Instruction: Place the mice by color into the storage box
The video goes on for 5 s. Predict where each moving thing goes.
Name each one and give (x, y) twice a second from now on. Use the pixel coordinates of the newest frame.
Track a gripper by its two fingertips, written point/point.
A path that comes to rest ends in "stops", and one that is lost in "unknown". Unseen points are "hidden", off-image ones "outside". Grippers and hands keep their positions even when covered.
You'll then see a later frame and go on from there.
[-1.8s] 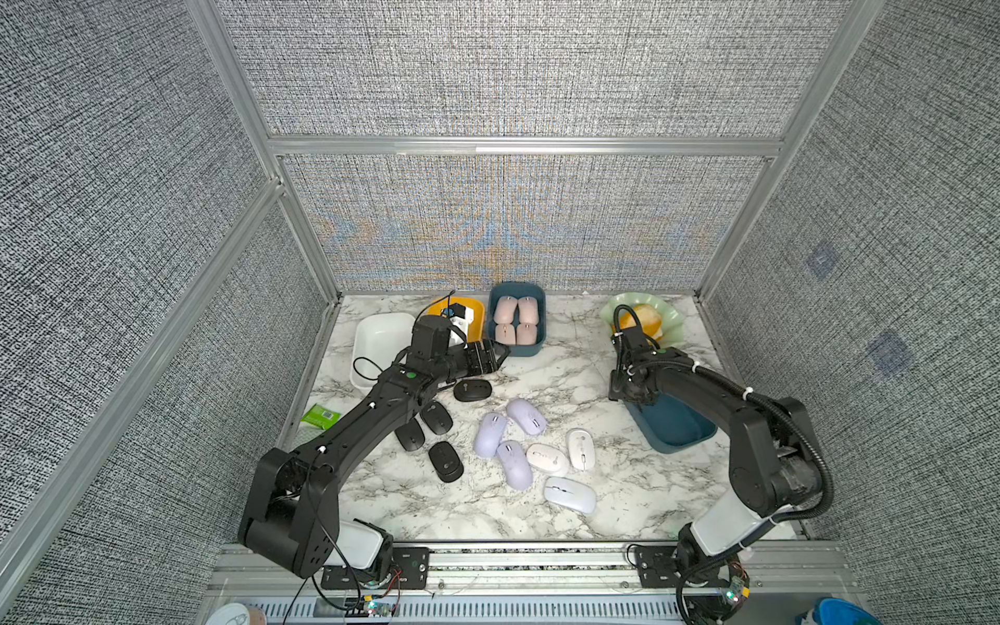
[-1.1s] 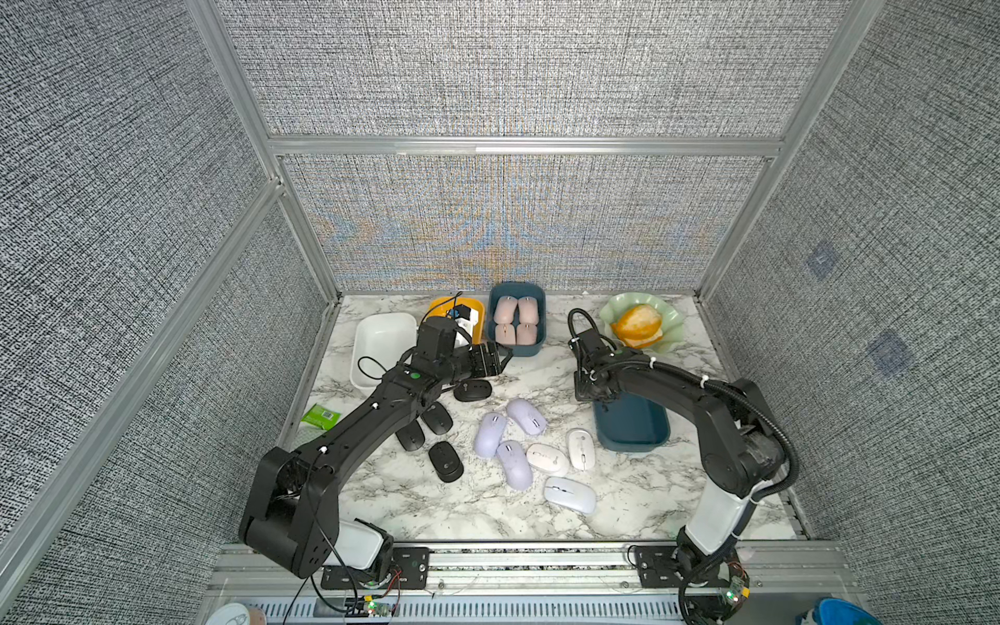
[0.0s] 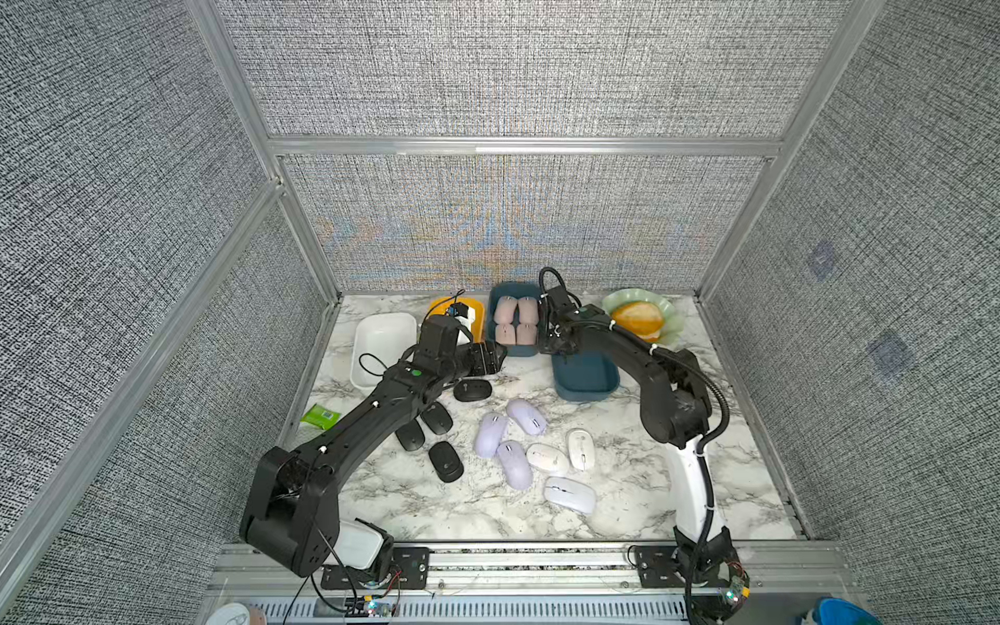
robot's left gripper: (480, 353)/(507, 350) (478, 354)/(505, 351) (425, 345)/(458, 335) (399, 347)/(433, 332) (402, 347)/(435, 333) stops
robot's right gripper: (547, 347)/(553, 347) (565, 357)/(579, 358) (516, 422)/(535, 412) (476, 434)/(498, 424) (473, 432)/(498, 423) (479, 437)/(507, 426) (482, 440)/(512, 429) (471, 447)/(500, 436) (468, 445)/(492, 434) (470, 434)/(493, 424) (484, 416)/(506, 407)

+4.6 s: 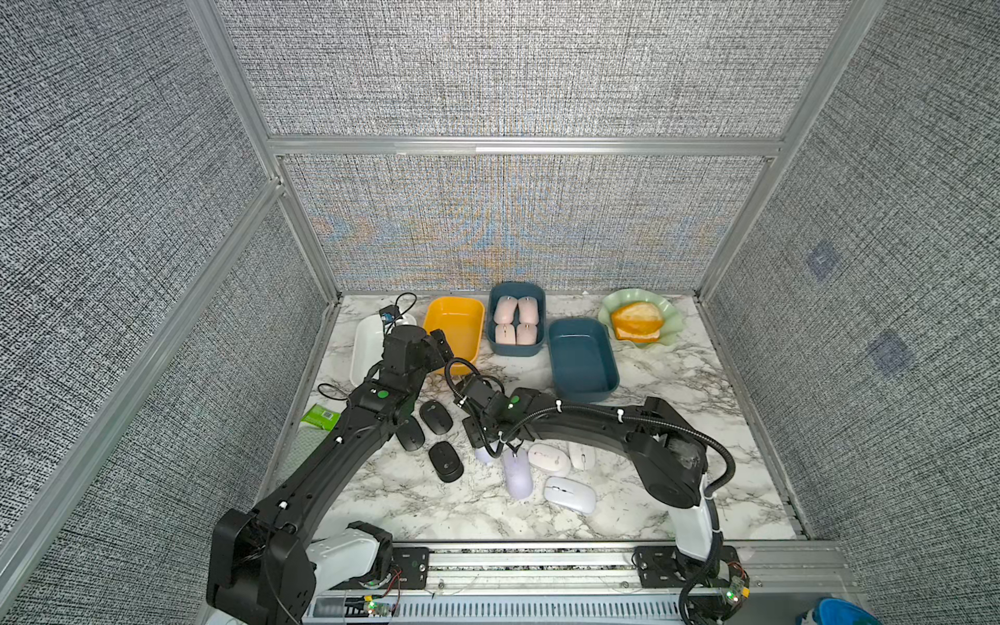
purple mouse: (483, 439) (483, 439) (483, 439) (483, 439) (483, 439) (483, 439) (481, 438) (518, 388) (559, 342) stops
robot's left gripper: (409, 347)/(442, 333) (410, 347)/(442, 333) (418, 347)/(450, 335) (452, 350)/(480, 343) (407, 350)/(438, 336) (404, 349)/(434, 334) (406, 348)/(436, 333) (410, 347)/(440, 333) (457, 351)/(483, 343) stops
robot's right gripper: (471, 431)/(493, 421) (489, 412)/(512, 404) (517, 384)/(541, 378) (533, 375)/(555, 368) (480, 441)/(505, 429) (475, 444)/(497, 433) (475, 440)/(494, 430) (494, 405)/(515, 397) (553, 354)/(573, 351) stops

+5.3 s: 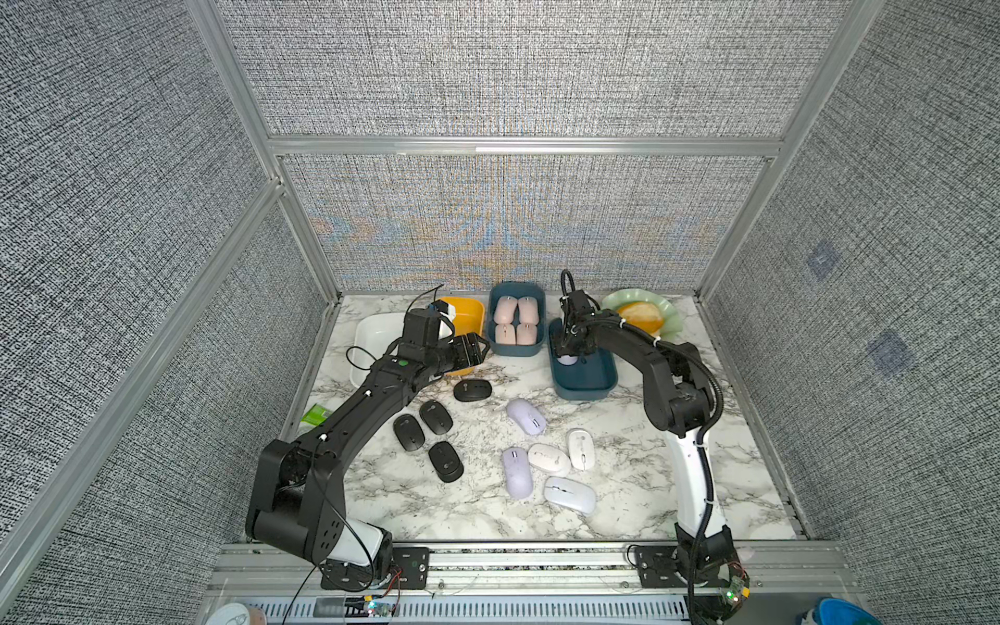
purple mouse: (517, 472) (517, 472) (517, 472) (517, 472) (506, 470) (504, 458) (507, 441) (528, 406) (564, 367) (585, 345) (592, 340)
robot's left gripper: (464, 352)/(489, 345) (456, 345)/(483, 338) (393, 357)/(424, 339) (395, 353)/(426, 334) (399, 353)/(429, 335) (400, 354)/(430, 336) (400, 353)/(431, 335) (403, 353)/(434, 336) (445, 348)/(472, 338) (460, 355)/(486, 346) (472, 359)/(497, 351)
robot's right gripper: (555, 349)/(577, 347) (553, 346)/(578, 342) (521, 445)/(548, 434) (504, 482)/(532, 472) (494, 478)/(519, 467) (491, 469)/(512, 459) (495, 446)/(516, 436) (516, 410)/(538, 402) (555, 373)/(577, 368) (578, 357)/(600, 353) (584, 347)/(604, 344)

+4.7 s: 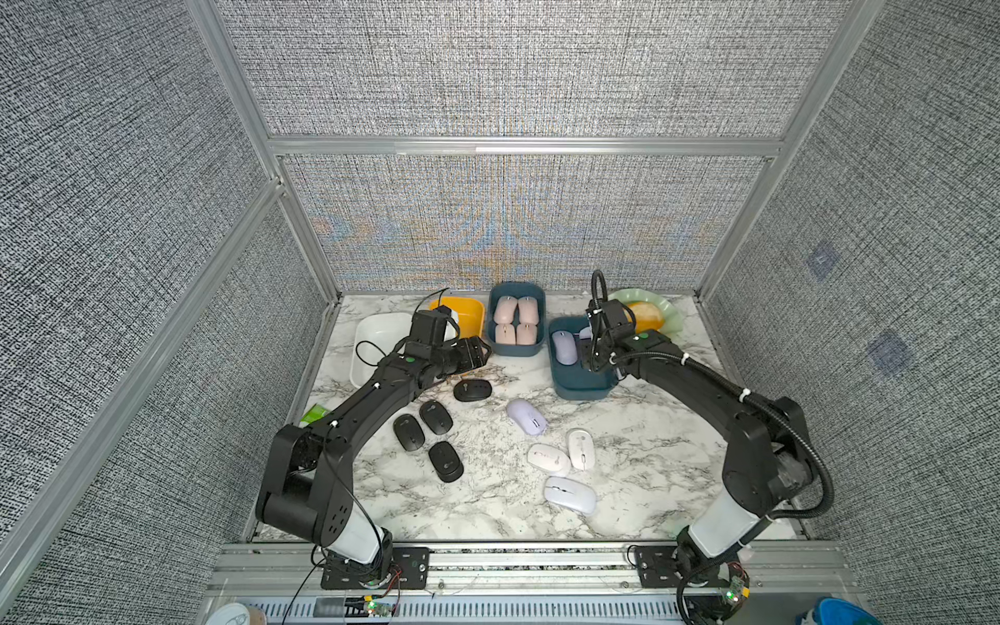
purple mouse: (527, 416) (527, 416) (527, 416) (527, 416) (527, 416) (527, 416) (526, 416) (519, 416) (516, 416) (507, 417) (493, 420)
robot's left gripper: (466, 359)/(491, 350) (473, 359)/(497, 351) (473, 358)/(497, 351) (472, 358)/(497, 350) (471, 357)/(496, 349) (438, 342)/(466, 333) (403, 346)/(433, 330) (409, 346)/(438, 330) stops
robot's right gripper: (583, 352)/(605, 349) (581, 343)/(601, 340) (582, 343)/(601, 339) (580, 350)/(600, 345) (582, 337)/(605, 332) (536, 387)/(560, 376) (516, 419)/(542, 406) (510, 434)/(535, 423) (490, 421)/(516, 411) (490, 432)/(515, 421) (470, 410)/(495, 399)

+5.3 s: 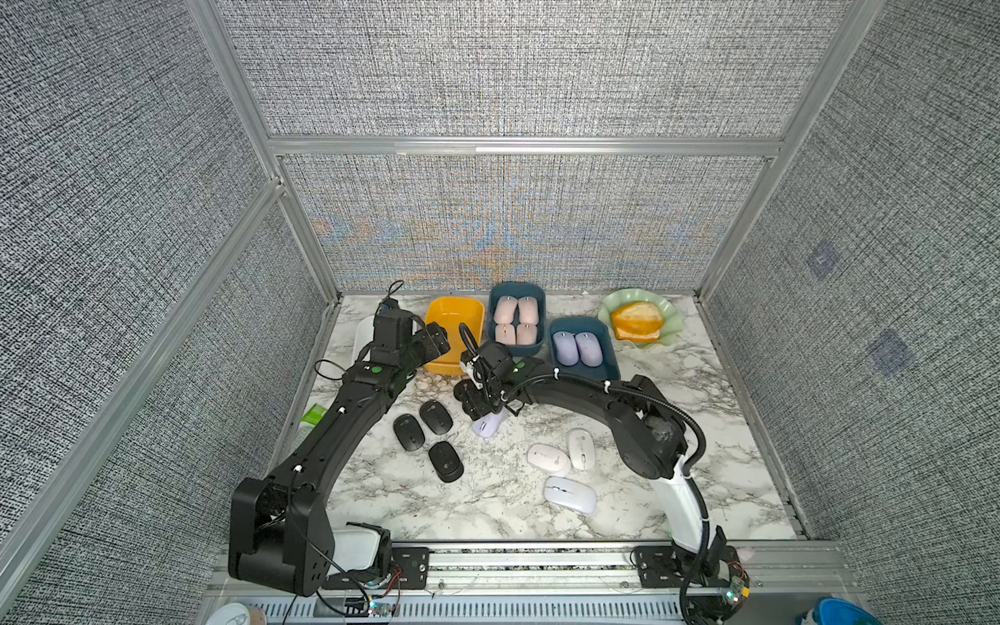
purple mouse: (491, 422) (498, 445) (506, 467) (504, 462) (498, 453) (498, 442) (508, 416) (533, 395) (565, 381) (577, 375) (575, 374)
robot's right gripper: (464, 409)/(487, 396) (479, 430)/(502, 416) (478, 465)/(502, 446) (500, 478)/(521, 450) (499, 468)/(520, 440) (492, 442)/(513, 422) (493, 433)/(509, 420) (554, 372)/(575, 368) (572, 365)/(591, 365) (566, 378)/(585, 377) (563, 367)/(588, 366)

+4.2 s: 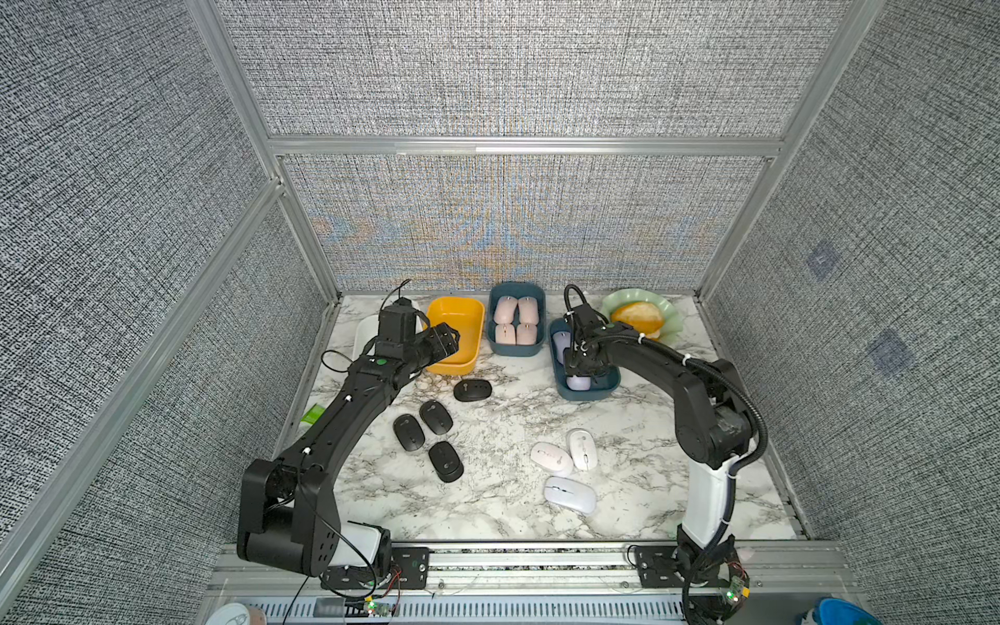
teal storage box: (584, 358) (584, 358) (583, 358) (582, 355) (579, 339) (576, 323) stops
purple mouse: (566, 348) (566, 348) (566, 347) (565, 344) (564, 330) (563, 315) stops
purple mouse: (589, 348) (589, 348) (588, 348) (587, 346) (585, 333) (583, 320) stops
purple mouse: (578, 375) (576, 374) (575, 374) (573, 370) (570, 353) (566, 336) stops
robot's left gripper: (432, 348)/(458, 334) (433, 348)/(458, 335) (434, 349)/(459, 335) (440, 351)/(463, 338) (437, 349)/(462, 335) (437, 349)/(461, 335) (430, 345)/(455, 332) (407, 343)/(433, 328) stops
robot's right gripper: (568, 370)/(588, 370) (564, 378)/(585, 377) (569, 369)/(595, 367) (584, 407)/(604, 406) (568, 370)/(588, 370) (559, 354)/(578, 354) (535, 357)/(555, 356) (493, 357)/(514, 356) (474, 358)/(495, 358) (467, 357)/(488, 357) (463, 357)/(484, 357)

